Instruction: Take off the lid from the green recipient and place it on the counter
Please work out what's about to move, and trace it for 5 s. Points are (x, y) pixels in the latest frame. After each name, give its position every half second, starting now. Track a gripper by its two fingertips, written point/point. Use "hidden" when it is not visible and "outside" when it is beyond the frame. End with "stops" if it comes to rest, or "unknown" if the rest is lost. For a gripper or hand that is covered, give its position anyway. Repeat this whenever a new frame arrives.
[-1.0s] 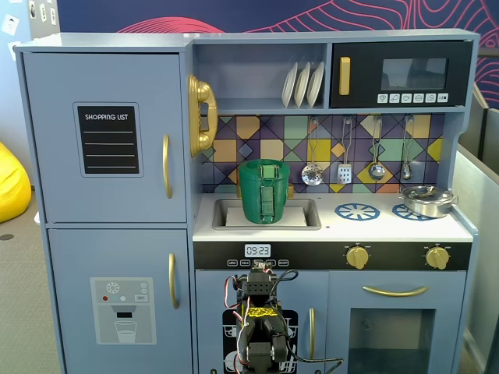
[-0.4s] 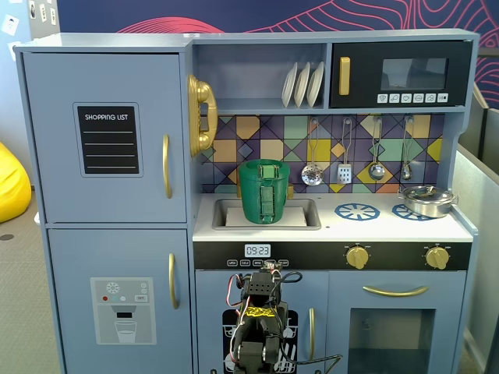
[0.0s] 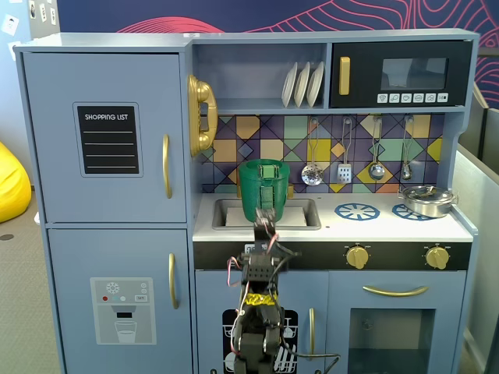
green lid: (264, 170) (264, 170) (264, 170) (264, 170) (264, 170) (265, 170) (266, 166) (279, 153) (334, 156) (359, 185) (358, 199)
black gripper: (263, 245)/(270, 245) (235, 203)/(272, 202) (234, 186)/(275, 186) (239, 175)/(278, 176) (242, 169)/(279, 170) (249, 169)/(278, 170) (261, 167)/(279, 166) (272, 157)/(290, 156) (321, 162)/(338, 162) (345, 189)/(363, 189) (342, 201)/(362, 200)

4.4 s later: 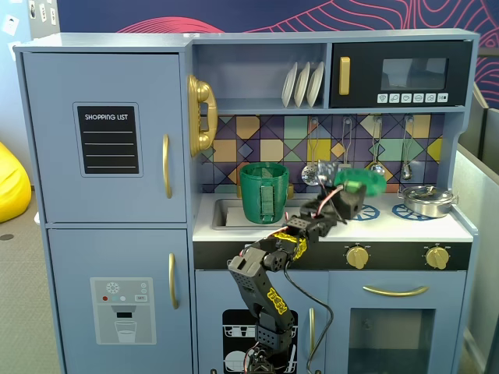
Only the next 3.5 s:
green lid: (359, 182) (358, 197) (357, 211) (356, 222) stops
black gripper: (345, 187)/(363, 187) (343, 198)/(362, 198) (340, 210)/(361, 209) (329, 215)/(352, 215) (291, 252)/(302, 252) (272, 295)/(277, 295) (268, 308)/(273, 308) (267, 311)/(272, 311)

